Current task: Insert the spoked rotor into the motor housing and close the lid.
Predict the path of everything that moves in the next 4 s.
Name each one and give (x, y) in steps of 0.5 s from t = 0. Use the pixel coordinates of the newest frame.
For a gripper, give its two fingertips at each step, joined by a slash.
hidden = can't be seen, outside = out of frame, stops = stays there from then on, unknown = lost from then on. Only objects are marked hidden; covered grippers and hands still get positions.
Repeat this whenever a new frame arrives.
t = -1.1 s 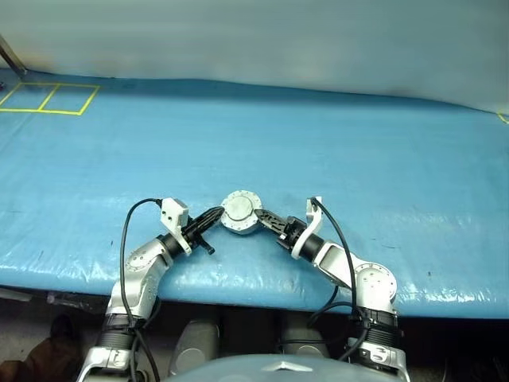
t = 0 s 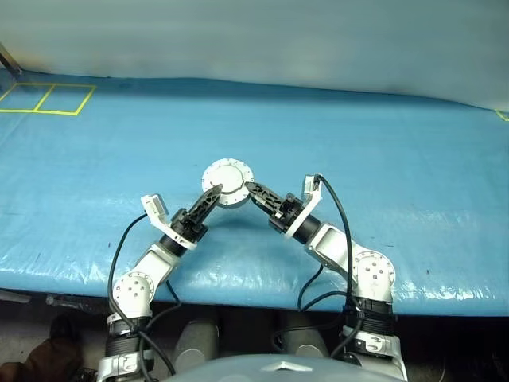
round silver motor housing: (228, 183) (219, 190) (219, 193) (219, 195) (179, 187) (153, 184) (146, 185) stops
left gripper: (222, 184)/(221, 200) (222, 177)/(221, 202) (224, 179)/(222, 201) (221, 180)/(219, 202) (175, 170)/(179, 192) (149, 164)/(155, 188) (125, 169)/(141, 186) (162, 162)/(193, 170) (220, 189)/(241, 216)
right gripper: (245, 183)/(247, 196) (237, 190)/(241, 202) (237, 191)/(240, 204) (240, 182)/(245, 195) (247, 172)/(253, 186) (250, 171)/(256, 187) (253, 173)/(255, 187) (276, 177)/(257, 184) (297, 186)/(274, 202)

